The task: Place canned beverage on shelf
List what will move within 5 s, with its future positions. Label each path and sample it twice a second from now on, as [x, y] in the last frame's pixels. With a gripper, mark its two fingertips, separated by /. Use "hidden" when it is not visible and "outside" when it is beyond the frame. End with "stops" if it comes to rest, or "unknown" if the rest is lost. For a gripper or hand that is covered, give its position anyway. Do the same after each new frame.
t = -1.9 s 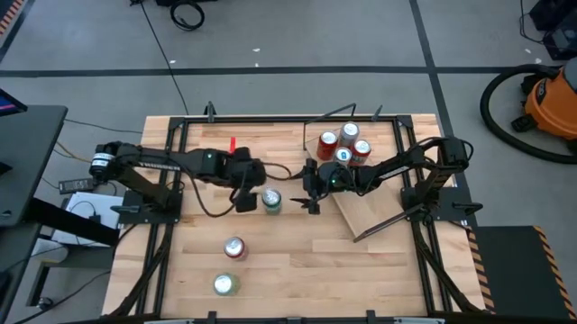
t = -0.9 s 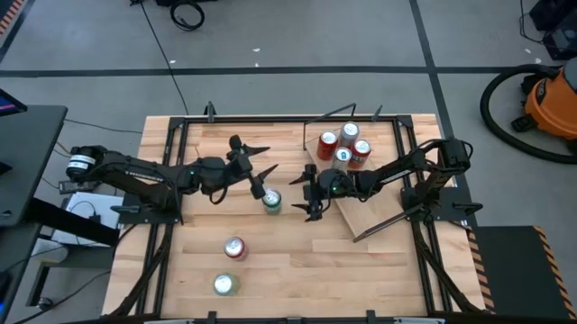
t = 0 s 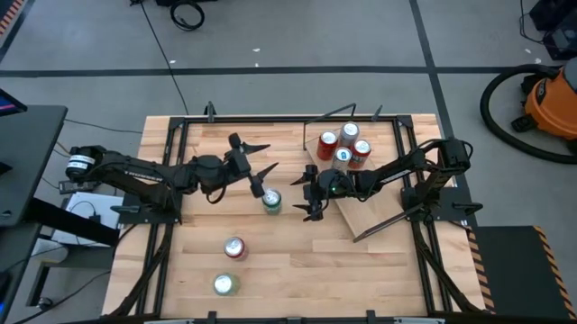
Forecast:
robot's left gripper: [270, 145]/[278, 162] [267, 136]/[275, 153] [245, 135]/[253, 153] [244, 141]/[250, 159] [242, 158]/[247, 174] [243, 165]/[248, 180] [243, 166]/[248, 180] [241, 161]/[247, 175] [238, 151]/[246, 166] [239, 142]/[247, 158] [239, 137]/[248, 154]
robot's right gripper: [292, 205]/[291, 185] [290, 199]/[289, 178] [291, 194]/[290, 173] [280, 201]/[277, 178] [282, 208]/[272, 184] [272, 212]/[260, 190] [268, 209]/[256, 187] [274, 213]/[262, 193] [273, 207]/[266, 190] [285, 202]/[279, 183] [301, 205]/[298, 185]

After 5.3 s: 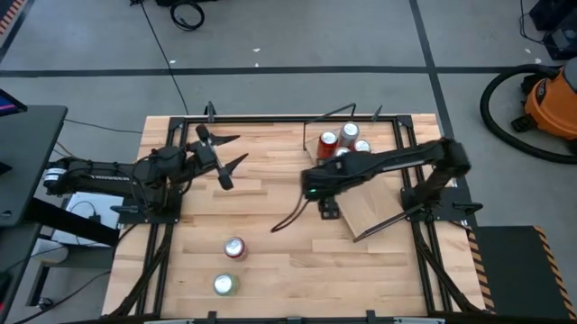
robot's left gripper: [240, 136]/[248, 153] [241, 138]/[248, 156] [244, 143]/[250, 162] [244, 144]/[250, 163] [245, 145]/[250, 164] [245, 145]/[250, 164] [255, 148]/[259, 167] [254, 139]/[260, 157] [254, 165]/[257, 181] [248, 204]/[246, 220] [244, 217]/[243, 235]
robot's right gripper: [319, 204]/[317, 183] [351, 193]/[354, 173] [361, 185]/[367, 167] [362, 183]/[368, 166] [363, 184]/[369, 165] [362, 182]/[369, 163] [361, 177]/[369, 159] [357, 170]/[364, 150] [336, 171]/[338, 148] [314, 185]/[314, 161] [300, 202]/[300, 178]

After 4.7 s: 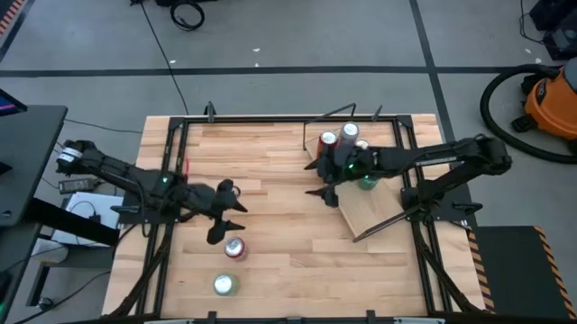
red can: [235, 248] [235, 248] [235, 248] [235, 248] [235, 248] hidden hidden hidden [266, 208] stops
robot's left gripper: [247, 211]/[245, 228] [245, 219]/[245, 237] [243, 231]/[246, 254] [237, 232]/[242, 255] [234, 233]/[236, 255] [245, 226]/[235, 244] [254, 216]/[240, 231] [265, 215]/[249, 226] [275, 209]/[260, 222] [274, 200]/[263, 216] [273, 198]/[265, 220]
robot's right gripper: [306, 193]/[305, 169] [298, 208]/[298, 184] [290, 213]/[290, 191] [281, 206]/[281, 184] [283, 211]/[282, 190] [285, 219]/[281, 197] [288, 217]/[285, 195] [289, 215]/[286, 193] [292, 208]/[290, 186] [296, 205]/[295, 182] [295, 205]/[295, 183]

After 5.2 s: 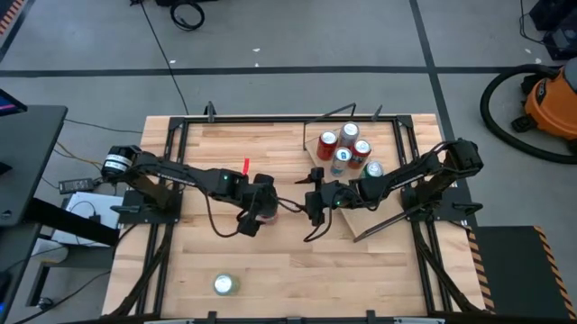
red can: [267, 212] [267, 212] [267, 212] [267, 212] [267, 212] [267, 212] [267, 212] [267, 212] [267, 211] [275, 207] [289, 201]
robot's left gripper: [273, 199]/[265, 222] [266, 195]/[262, 221] [260, 194]/[259, 215] [248, 193]/[249, 211] [248, 171]/[253, 190] [238, 142]/[248, 159] [240, 144]/[250, 161] [242, 154]/[249, 172] stops
robot's right gripper: [295, 205]/[295, 183] [297, 211]/[297, 189] [296, 225]/[292, 202] [284, 221]/[279, 197] [271, 221]/[265, 198] [266, 220]/[259, 195] [263, 218]/[258, 192] [262, 224]/[257, 199] [266, 221]/[262, 200] [269, 218]/[265, 198] [282, 209]/[279, 188]

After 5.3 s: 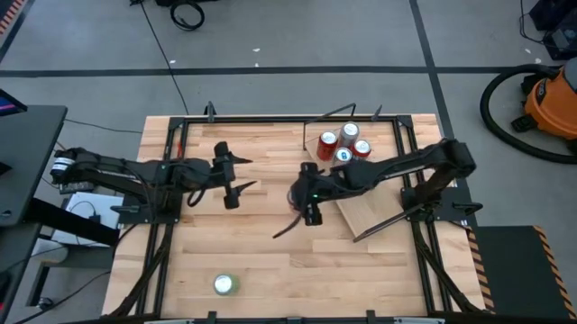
red can: [298, 198] [325, 190] [340, 189] [345, 188] stops
robot's left gripper: [252, 161]/[256, 180] [259, 158]/[262, 179] [266, 157]/[266, 178] stops
robot's right gripper: [294, 208]/[292, 187] [321, 195]/[325, 174] [334, 193]/[341, 174] [338, 195]/[344, 175] [340, 192]/[345, 173] [341, 190]/[346, 170] [340, 194]/[345, 174] [340, 190]/[345, 171] [341, 191]/[347, 172] [341, 190]/[348, 169] [341, 186]/[349, 164]

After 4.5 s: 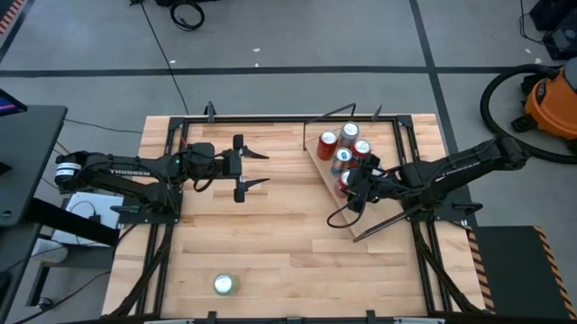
robot's left gripper: [269, 158]/[269, 178] [269, 158]/[269, 179] [270, 172]/[267, 193] [258, 209]/[253, 229] [247, 234]/[244, 255] [232, 259]/[237, 279] [231, 267]/[240, 285] [211, 287]/[223, 305] [207, 297]/[224, 308] [207, 286]/[228, 298] [218, 271]/[237, 285]
robot's right gripper: [341, 190]/[348, 169] [341, 186]/[349, 164] [330, 190]/[336, 166] [315, 204]/[318, 179] [302, 209]/[305, 186] [296, 211]/[299, 188] [297, 219]/[298, 196] [298, 223]/[298, 200] [297, 226]/[297, 203] stops

